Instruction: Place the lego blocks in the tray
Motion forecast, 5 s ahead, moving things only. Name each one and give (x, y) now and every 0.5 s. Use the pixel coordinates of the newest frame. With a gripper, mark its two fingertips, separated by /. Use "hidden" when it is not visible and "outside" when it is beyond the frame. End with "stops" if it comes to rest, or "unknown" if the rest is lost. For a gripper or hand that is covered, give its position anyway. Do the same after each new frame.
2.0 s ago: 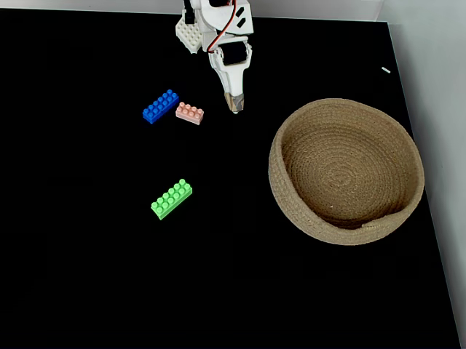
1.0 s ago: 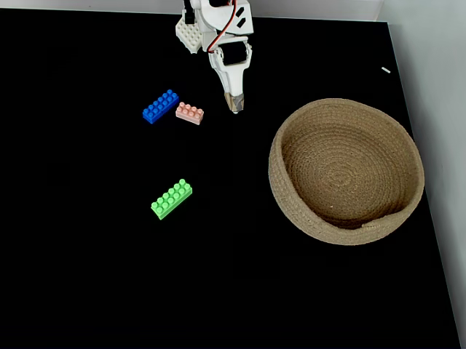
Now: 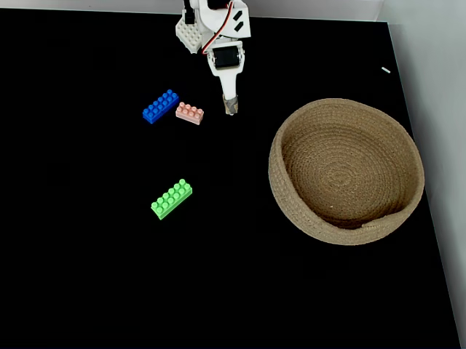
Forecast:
pink lego brick: (189, 113) (189, 113) (189, 113) (191, 111) (194, 108) (215, 98) (298, 94) (324, 122) (324, 145) (320, 164) (318, 176)
white robot gripper: (232, 112)/(231, 114) (215, 116)/(221, 108) (199, 119)/(210, 102) (193, 119)/(204, 100) (193, 115)/(202, 100) (213, 104)/(219, 92) (300, 100)/(297, 88) (330, 125)/(324, 112) (285, 141)/(273, 123) (225, 152)/(206, 130) (190, 169)/(166, 143)

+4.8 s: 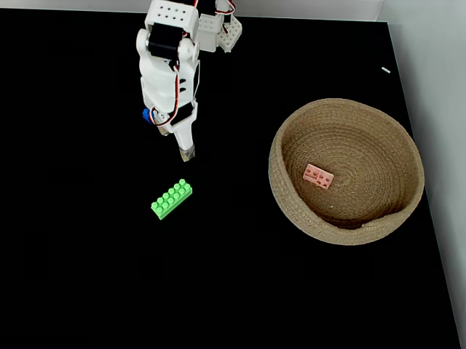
green lego brick: (172, 199) (172, 199) (172, 199) (169, 198) (171, 177) (242, 115) (292, 113) (301, 118) (310, 123) (317, 127) (317, 127)
white robot gripper: (189, 159)/(165, 134) (193, 185)/(168, 158) (195, 206)/(170, 177) (188, 203)/(167, 180) (194, 178)/(182, 164) (266, 120)/(252, 100) (305, 116)/(292, 98) (266, 124)/(254, 103) (226, 131)/(217, 108) (186, 133)/(176, 107) (174, 113)/(151, 87)

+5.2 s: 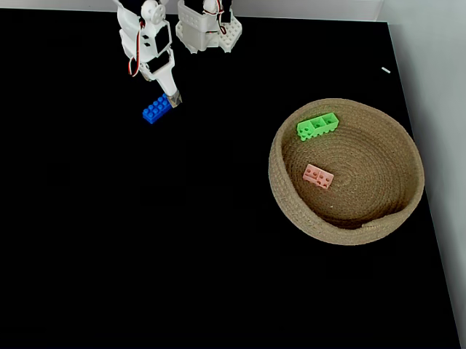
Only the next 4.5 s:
blue lego brick: (160, 106) (160, 106) (156, 106) (218, 79) (270, 120) (314, 155) (324, 166) (328, 171) stops
white robot gripper: (176, 105)/(149, 79) (181, 116)/(153, 92) (165, 113)/(155, 97) (226, 89)/(216, 71) (281, 117)/(272, 97) (313, 137)/(305, 118) (257, 129)/(252, 117) (223, 117)/(218, 112) (217, 111)/(214, 110) (217, 108)/(214, 108)

